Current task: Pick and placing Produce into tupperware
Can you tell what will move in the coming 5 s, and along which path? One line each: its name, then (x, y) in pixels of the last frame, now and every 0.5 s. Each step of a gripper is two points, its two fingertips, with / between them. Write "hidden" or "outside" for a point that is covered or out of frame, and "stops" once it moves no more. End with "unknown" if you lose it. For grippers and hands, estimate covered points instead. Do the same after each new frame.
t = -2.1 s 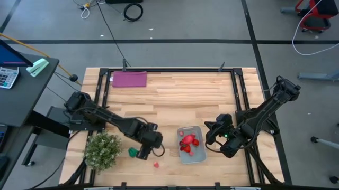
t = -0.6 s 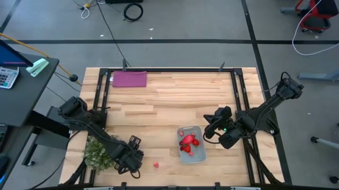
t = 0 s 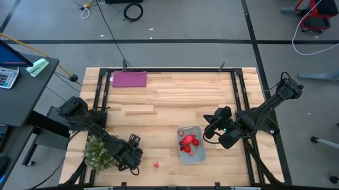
green toy vegetable: hidden hidden (158, 138) (172, 140) (190, 143) (190, 145) stops
robot's left gripper: (135, 148)/(130, 157) (137, 148)/(133, 155) (154, 138)/(151, 144) (186, 133)/(184, 141) (192, 140)/(190, 148) (193, 139)/(190, 148) (180, 143)/(177, 152) (158, 151)/(154, 159) (158, 162)/(153, 169) (160, 164)/(154, 171) (160, 162)/(156, 168)

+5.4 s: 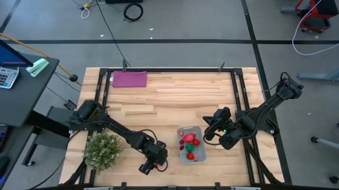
small pink strawberry: (156, 165) hidden hidden hidden hidden hidden (195, 152) stops
robot's left gripper: (160, 162)/(156, 169) (159, 161)/(156, 168) (160, 160)/(159, 165) (174, 157)/(174, 158) (195, 143)/(195, 145) (200, 156)/(199, 158) (200, 147)/(199, 155) (161, 114)/(161, 122) (109, 93)/(109, 100) (115, 106)/(114, 112) (114, 109)/(111, 115)
robot's right gripper: (203, 117)/(203, 117) (203, 119)/(203, 119) (203, 122)/(204, 122) (203, 122)/(204, 122) (203, 122)/(204, 122) (204, 122)/(204, 122) (204, 123)/(204, 123) (208, 136)/(208, 136) (199, 139)/(199, 139) (185, 111)/(185, 111) (195, 117)/(195, 117)

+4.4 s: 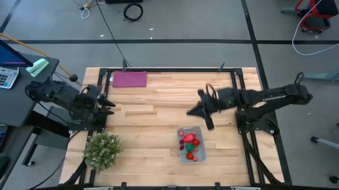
robot's left gripper: (116, 106)/(115, 113) (108, 105)/(105, 111) (123, 114)/(120, 120) (126, 115)/(123, 122) (126, 115)/(123, 122) (125, 113)/(123, 120) (126, 114)/(124, 121) (127, 115)/(125, 122) (129, 117)/(128, 124) (131, 119)/(129, 126) (131, 120)/(129, 126)
robot's right gripper: (187, 118)/(187, 118) (192, 117)/(192, 117) (209, 118)/(209, 117) (210, 122)/(210, 121) (212, 122)/(212, 122) (216, 124)/(216, 124) stops

